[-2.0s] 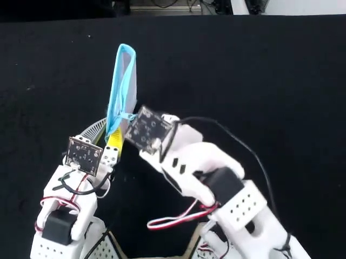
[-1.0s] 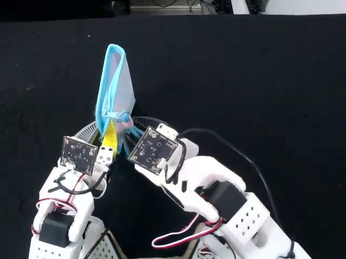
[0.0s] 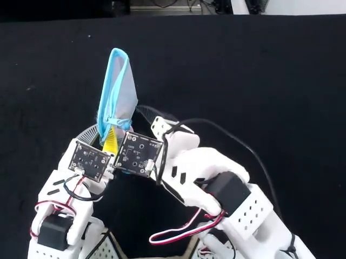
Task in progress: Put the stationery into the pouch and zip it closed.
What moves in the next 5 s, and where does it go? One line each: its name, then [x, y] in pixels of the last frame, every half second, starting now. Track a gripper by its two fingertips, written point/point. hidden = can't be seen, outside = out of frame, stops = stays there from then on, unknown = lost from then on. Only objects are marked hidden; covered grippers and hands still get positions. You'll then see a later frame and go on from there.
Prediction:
right gripper: [135, 107]/[119, 138] [124, 116]/[116, 144] [117, 110]/[108, 136] [114, 125]/[111, 131] [118, 121]/[114, 131] [123, 111]/[120, 115] [131, 80]/[128, 84] [139, 49]/[136, 53] [139, 33]/[136, 37] [146, 37]/[142, 41] [155, 55]/[143, 65]

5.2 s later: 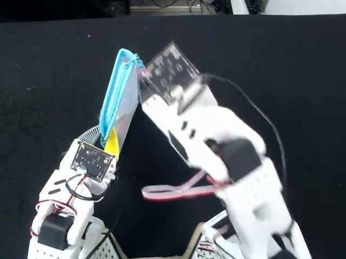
translucent pouch with blue trim: [119, 100] [113, 96] [85, 84] [94, 87] [114, 95] [131, 101] [136, 102] [147, 96] stops
left gripper: [113, 126]/[105, 124] [105, 118]/[97, 117] [85, 103]/[77, 102] [105, 99]/[97, 97] [136, 100]/[128, 94] [162, 99]/[151, 91] [164, 94]/[142, 85] [147, 71]/[118, 66] [113, 111]/[95, 108] [85, 145]/[77, 143] [88, 153]/[82, 152]
right gripper: [157, 64]/[140, 77] [193, 101]/[177, 108] [204, 119]/[195, 122] [208, 121]/[201, 123] [213, 119]/[206, 121] [216, 118]/[210, 119] [216, 119]/[210, 120] [215, 119]/[209, 120] [213, 123]/[207, 125] [215, 132]/[208, 134] [228, 156]/[221, 156]

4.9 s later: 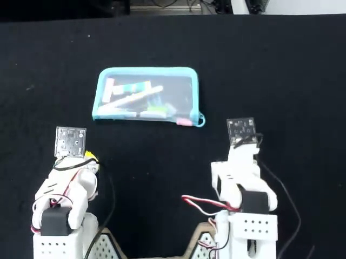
left gripper: [86, 151]/[79, 149] [96, 164]/[90, 162] [87, 171]/[81, 170] [81, 175]/[75, 174] [78, 174]/[72, 174] stops
right gripper: [229, 154]/[222, 154] [225, 162]/[218, 163] [224, 166]/[217, 168] stops

